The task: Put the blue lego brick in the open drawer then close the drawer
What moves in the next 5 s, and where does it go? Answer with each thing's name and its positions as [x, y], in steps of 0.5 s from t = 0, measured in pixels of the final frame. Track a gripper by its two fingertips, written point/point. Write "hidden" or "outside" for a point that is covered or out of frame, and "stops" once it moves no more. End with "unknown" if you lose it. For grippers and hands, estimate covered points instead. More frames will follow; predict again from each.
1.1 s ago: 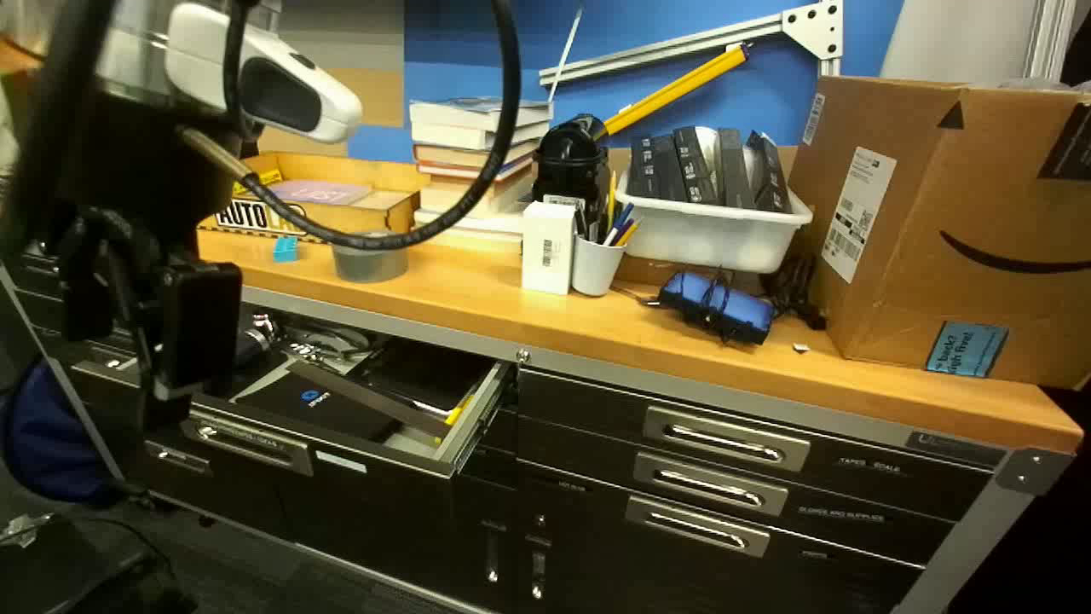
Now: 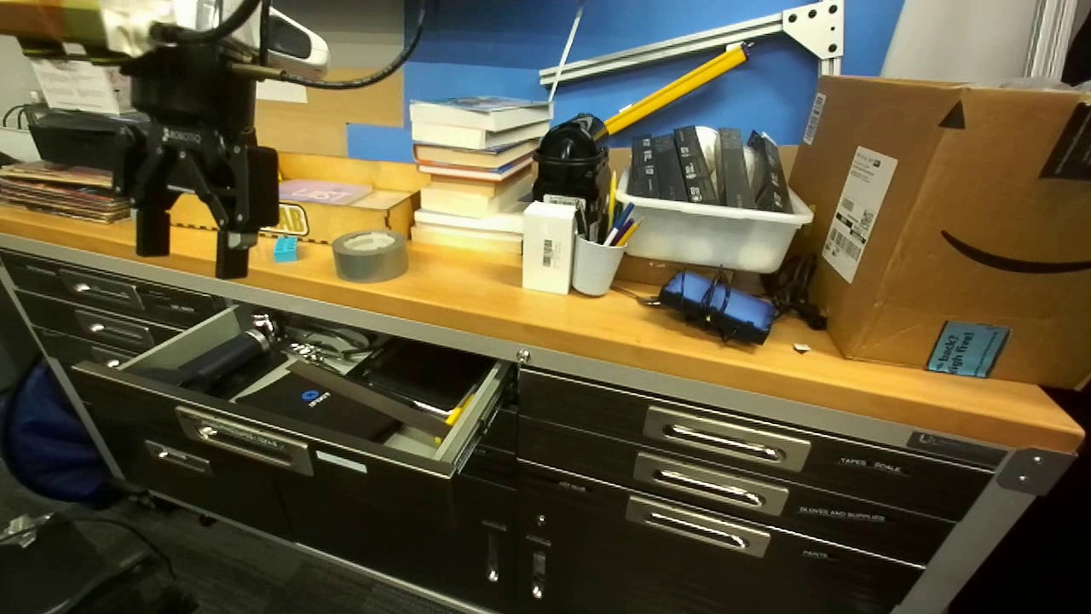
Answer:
blue lego brick: [286, 249] [286, 249] [286, 249] [288, 249] [293, 247] [299, 246] [298, 249] [292, 258] [280, 271] [326, 332] [340, 361]
gripper: [233, 279]/[159, 260] [282, 256]/[221, 250] [295, 255]/[241, 246] [283, 257]/[231, 250] [305, 249]/[255, 247] [330, 236]/[284, 237] [317, 244]/[297, 244] [313, 255]/[294, 254] [305, 271]/[287, 267] [355, 340]/[344, 328] [347, 375]/[324, 344]

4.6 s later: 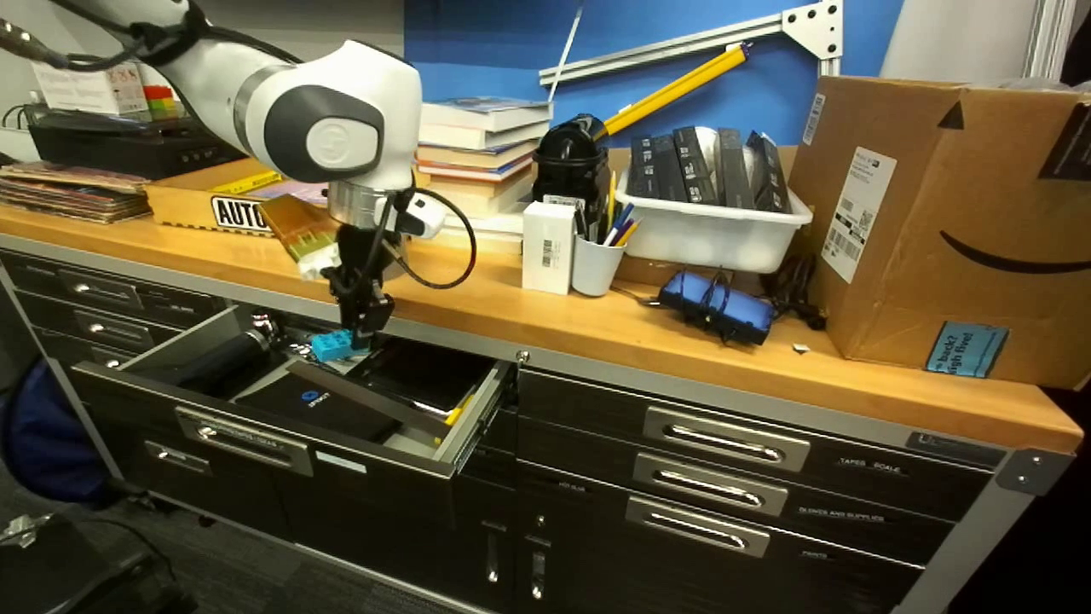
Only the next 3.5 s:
blue lego brick: [336, 345] [342, 365] [347, 385] [358, 394] [376, 379] [391, 361] [400, 351] hidden
black drawer with silver handle: [310, 397] [310, 397] [310, 397] [316, 393] [334, 378] [352, 363] [362, 353] [374, 343]
gripper: [360, 349]/[349, 335] [338, 384]/[312, 349] [277, 469]/[259, 420] [279, 516]/[266, 461] [359, 478]/[349, 430] [404, 454]/[394, 418] [415, 423]/[400, 401] [416, 386]/[395, 376]

